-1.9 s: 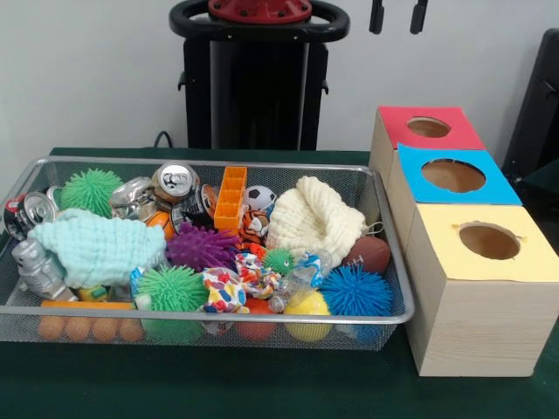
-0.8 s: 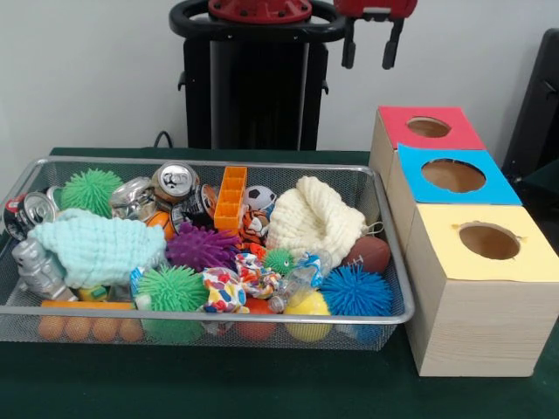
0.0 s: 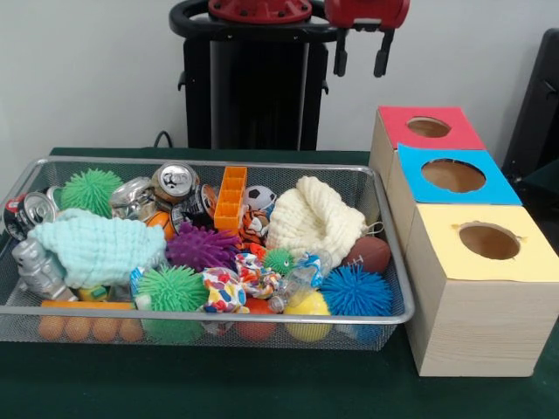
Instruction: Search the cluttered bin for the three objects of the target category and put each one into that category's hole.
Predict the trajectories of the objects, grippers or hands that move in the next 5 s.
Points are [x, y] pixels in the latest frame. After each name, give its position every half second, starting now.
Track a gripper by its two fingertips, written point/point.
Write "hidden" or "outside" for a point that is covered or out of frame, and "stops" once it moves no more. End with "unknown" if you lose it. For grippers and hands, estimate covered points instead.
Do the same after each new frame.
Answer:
gripper: [369, 75]/[340, 74] [365, 81]/[336, 80] [359, 91]/[329, 91] [354, 100]/[322, 99] [347, 117]/[314, 117] [346, 134]/[312, 135] [344, 140]/[309, 140] [334, 125]/[296, 124] [329, 150]/[288, 149] [325, 198]/[283, 197] [309, 243]/[265, 241]

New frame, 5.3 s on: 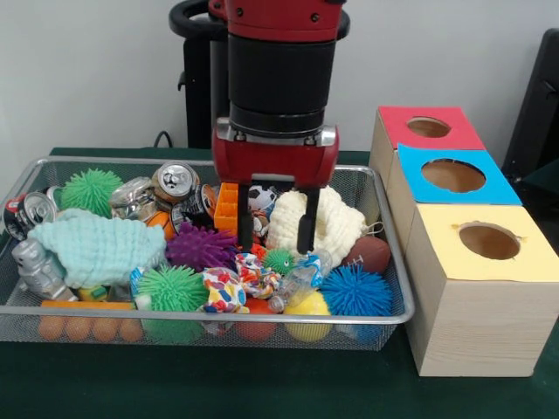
gripper: [292, 252]/[248, 250] [263, 253]/[219, 250] [262, 270]/[217, 266] [293, 276]/[248, 274] [284, 273]/[241, 270] [272, 269]/[228, 265] [257, 268]/[213, 263] [247, 266]/[206, 261] [236, 283]/[195, 277] [225, 296]/[185, 290] [228, 296]/[189, 290]

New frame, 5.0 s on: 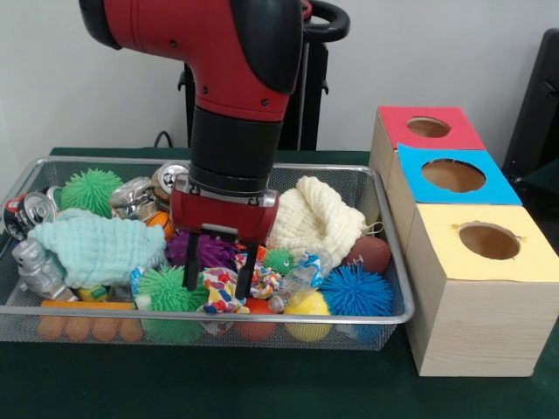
crumpled multicolored polka-dot paper: [224, 295] [224, 295] [224, 295] [224, 295] [224, 295] [224, 295] [221, 295] [216, 299] [214, 305] [214, 302] [216, 289]
gripper: [228, 296]/[189, 290] [247, 294]/[209, 289] [238, 286]/[234, 285] [227, 279]/[224, 279] [242, 286]/[205, 280] [241, 288]/[205, 282] [237, 291]/[201, 285] [224, 300]/[189, 293] [214, 304]/[214, 304] [213, 302]/[213, 302] [218, 280]/[218, 280]

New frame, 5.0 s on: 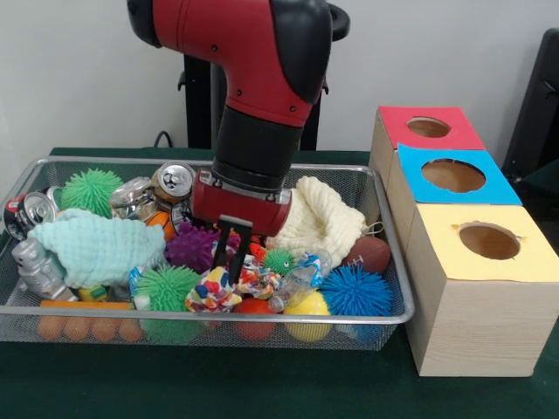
crumpled multicolored polka-dot paper: [216, 289] [249, 275] [288, 263] [318, 244] [347, 230] [377, 226] [396, 225] [433, 225] [472, 225] [485, 223] [485, 223]
gripper: [218, 280]/[218, 280] [243, 265]/[243, 265] [289, 257]/[289, 257] [318, 233]/[318, 233] [348, 217]/[348, 217] [379, 213]/[379, 213] [394, 212]/[394, 212] [429, 212]/[429, 212] [485, 211]/[485, 211] [491, 210]/[491, 210] [491, 210]/[491, 210]

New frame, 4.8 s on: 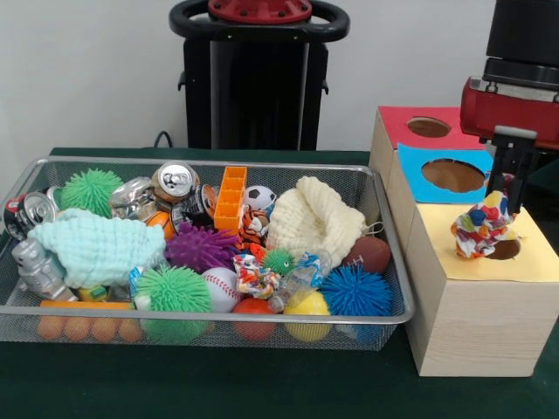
crumpled multicolored polka-dot paper: [485, 223] [485, 223] [487, 222] [485, 222] [478, 220] [472, 229] [472, 236] [473, 240] [474, 243] stops
gripper: [491, 210]/[491, 210] [491, 210]/[491, 210] [494, 209]/[494, 209] [491, 208]/[491, 208] [489, 205]/[489, 205] [471, 218]/[471, 218] [473, 235]/[473, 235] [473, 238]/[473, 238] [472, 247]/[472, 247] stops

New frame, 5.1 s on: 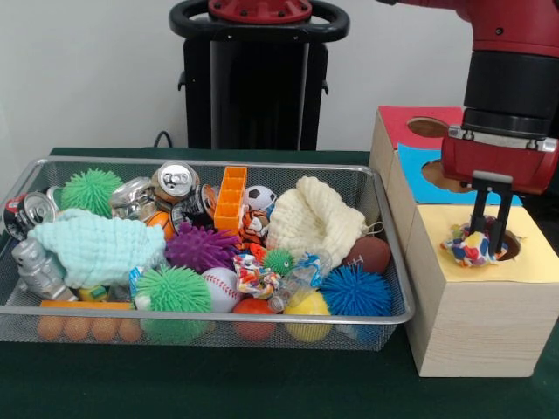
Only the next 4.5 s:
crumpled multicolored polka-dot paper: [476, 245] [480, 250] [486, 260] [489, 263] [490, 262] [495, 250] [495, 238] [492, 235] [491, 235] [489, 239]
gripper: [474, 249]/[474, 249] [476, 253]/[476, 253] [482, 261]/[482, 261] [486, 267]/[486, 267] [487, 266]/[487, 266] [489, 262]/[489, 262] [493, 240]/[493, 240] [484, 237]/[484, 237] stops

